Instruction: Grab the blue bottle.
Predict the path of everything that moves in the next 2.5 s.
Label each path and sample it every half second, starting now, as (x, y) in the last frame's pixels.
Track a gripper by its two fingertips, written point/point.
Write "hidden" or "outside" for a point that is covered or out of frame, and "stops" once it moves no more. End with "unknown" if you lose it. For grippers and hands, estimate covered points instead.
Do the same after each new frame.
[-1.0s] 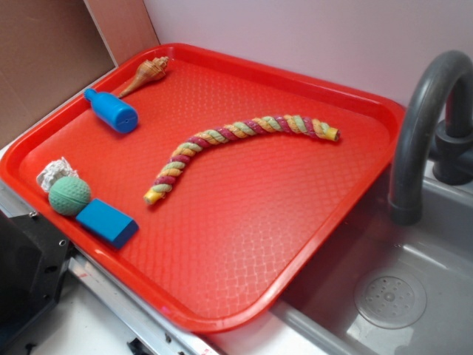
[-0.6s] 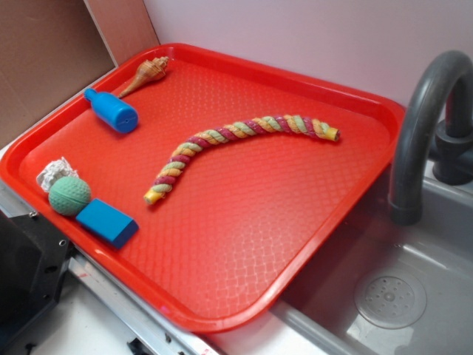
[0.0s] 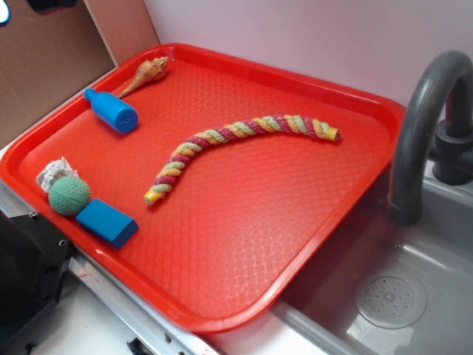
blue plastic bottle: (113, 112) (113, 112) (113, 112) (115, 112) (114, 105) (109, 89)
robot's right gripper: (4, 13)/outside (45, 63)/(98, 35) (94, 102)/(135, 72) (102, 123)/(141, 95) (108, 131)/(138, 109) (104, 126)/(138, 107)

